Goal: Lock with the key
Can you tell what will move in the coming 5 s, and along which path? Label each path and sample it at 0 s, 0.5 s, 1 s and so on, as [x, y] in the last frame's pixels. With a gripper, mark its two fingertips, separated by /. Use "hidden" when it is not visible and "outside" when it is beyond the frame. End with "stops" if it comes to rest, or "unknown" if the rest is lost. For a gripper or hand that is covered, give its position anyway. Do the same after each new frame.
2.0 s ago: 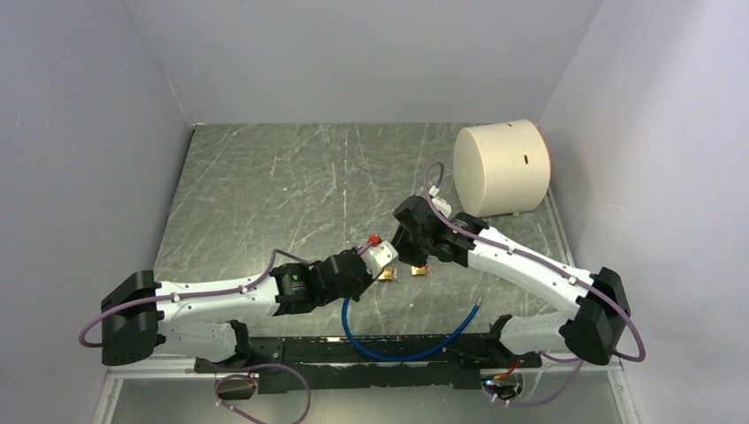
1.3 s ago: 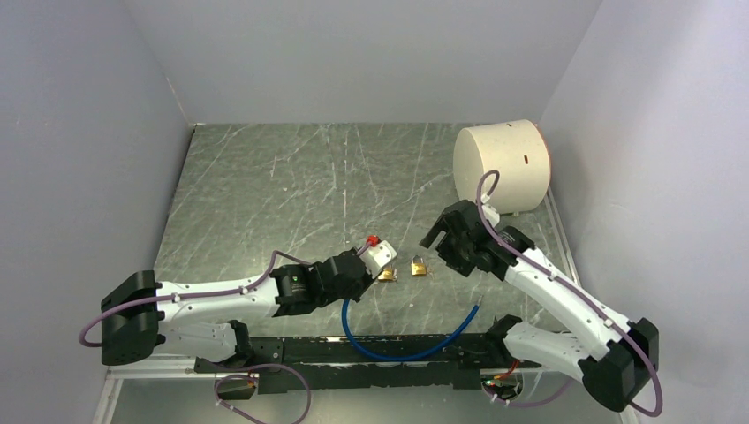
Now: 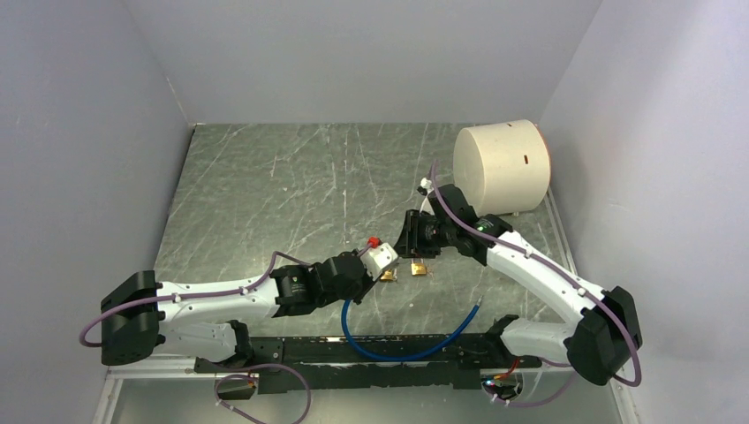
blue cable lock: [401, 326] [401, 326] [401, 326] [402, 328] [403, 329] [402, 328] [400, 327] [399, 324] [399, 322] [396, 319] [389, 312]
robot's right gripper: [392, 253]/[402, 254] [391, 256]/[397, 257] [392, 258]/[393, 258] [395, 261]/[395, 261] [396, 257]/[400, 260] [397, 245]/[415, 259] [432, 264]/[454, 278] [457, 301]/[477, 314] [459, 310]/[476, 321] [457, 316]/[465, 323] [453, 286]/[454, 286]

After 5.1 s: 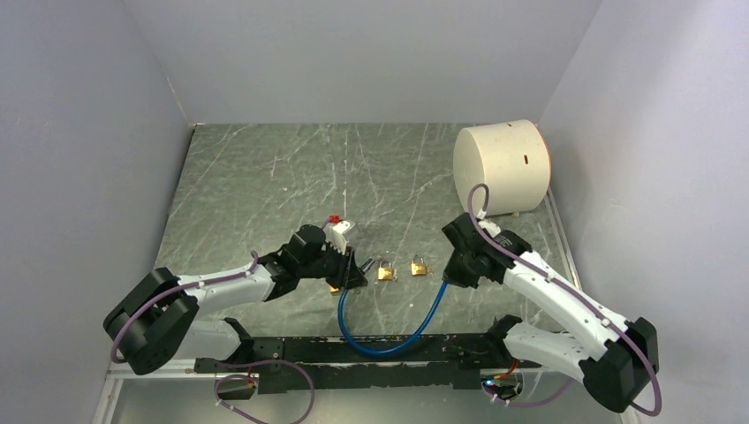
blue cable lock: [387, 310] [367, 300] [356, 302] [347, 304] [341, 306] [339, 305] [339, 306] [340, 306] stops
small silver key: [377, 259] [379, 245] stops
robot's left gripper: [363, 278]/[367, 281] [364, 264]/[368, 267] [356, 260]/[360, 264] [354, 255]/[358, 260] [355, 258]/[359, 263] [354, 255]/[359, 259] [356, 256]/[360, 261] [355, 256]/[359, 261] [355, 258]/[359, 263] [356, 263]/[359, 268] [360, 263]/[364, 267]
robot's right gripper: [449, 279]/[449, 280] [407, 277]/[407, 277] [386, 294]/[386, 294] [378, 292]/[379, 292] [376, 291]/[376, 291] [374, 294]/[374, 294] [374, 295]/[374, 295] [375, 293]/[376, 293] [376, 293]/[376, 293] [379, 291]/[379, 291] [380, 286]/[381, 286]

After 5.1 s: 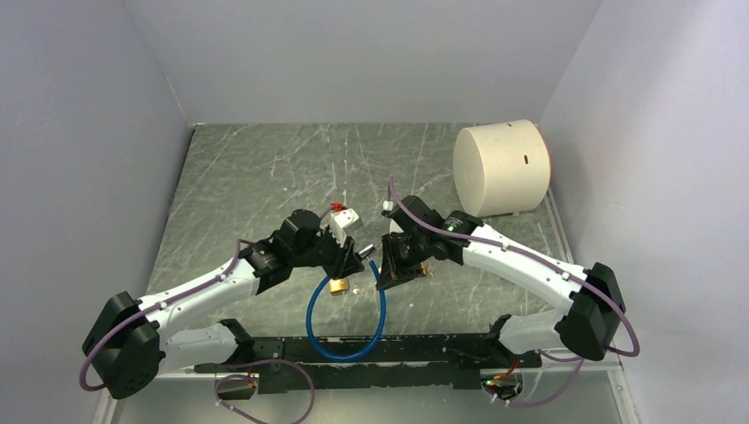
blue cable lock: [346, 306] [350, 302] [359, 302] [366, 301] [365, 312] [367, 314] [369, 317] stops
small silver key: [377, 246] [378, 242] [379, 241] [383, 239] [378, 251] [379, 253] [379, 257] stops
robot's left gripper: [360, 262]/[364, 267] [364, 260]/[367, 264] [366, 262]/[370, 266] [373, 262]/[376, 266] [368, 273]/[372, 276] [367, 273]/[371, 276] [367, 279]/[372, 283] stops
robot's right gripper: [381, 286]/[381, 286] [384, 281]/[385, 281] [389, 279]/[390, 279] [396, 277]/[397, 277] [393, 285]/[394, 285] [389, 287]/[395, 287] [379, 274]/[390, 274] [387, 248]/[398, 252] [383, 252]/[390, 255] [377, 254]/[383, 257] [376, 256]/[379, 257]

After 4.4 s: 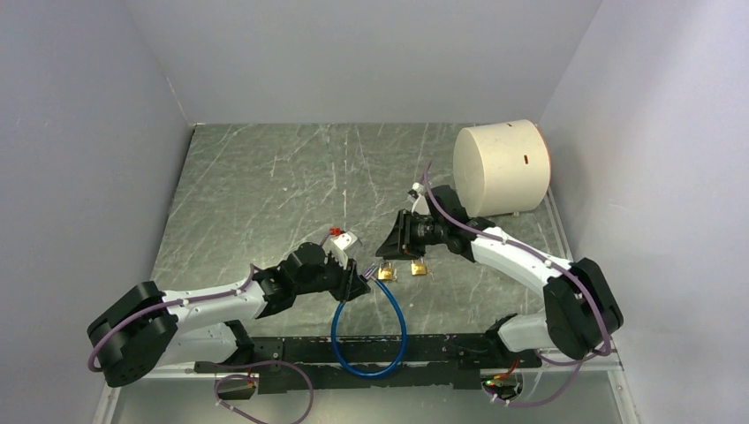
blue cable lock: [369, 322] [369, 322] [370, 322] [369, 321] [366, 317] [362, 300] [356, 274] [330, 238] [321, 228] stops
small silver key: [379, 262] [380, 261] [381, 260] [382, 259] [383, 255] [394, 245] [413, 231] [408, 232] [372, 214] [326, 213] [308, 218]
robot's left gripper: [366, 284]/[370, 287] [366, 283]/[370, 287] [366, 283]/[370, 287] [368, 282]/[371, 286] [367, 277]/[370, 281] [361, 278]/[365, 282] [342, 247]/[347, 250] [292, 211]/[297, 209] [288, 214]/[291, 211] [288, 224]/[296, 211] [269, 233]/[285, 211]
robot's right gripper: [377, 254]/[383, 256] [376, 256]/[379, 257] [376, 257]/[377, 257] [376, 254]/[376, 254] [381, 247]/[381, 247] [393, 230]/[393, 230] [414, 222]/[414, 222] [411, 229]/[411, 229] [373, 203]/[373, 203] [326, 207]/[326, 207] [309, 211]/[309, 211]

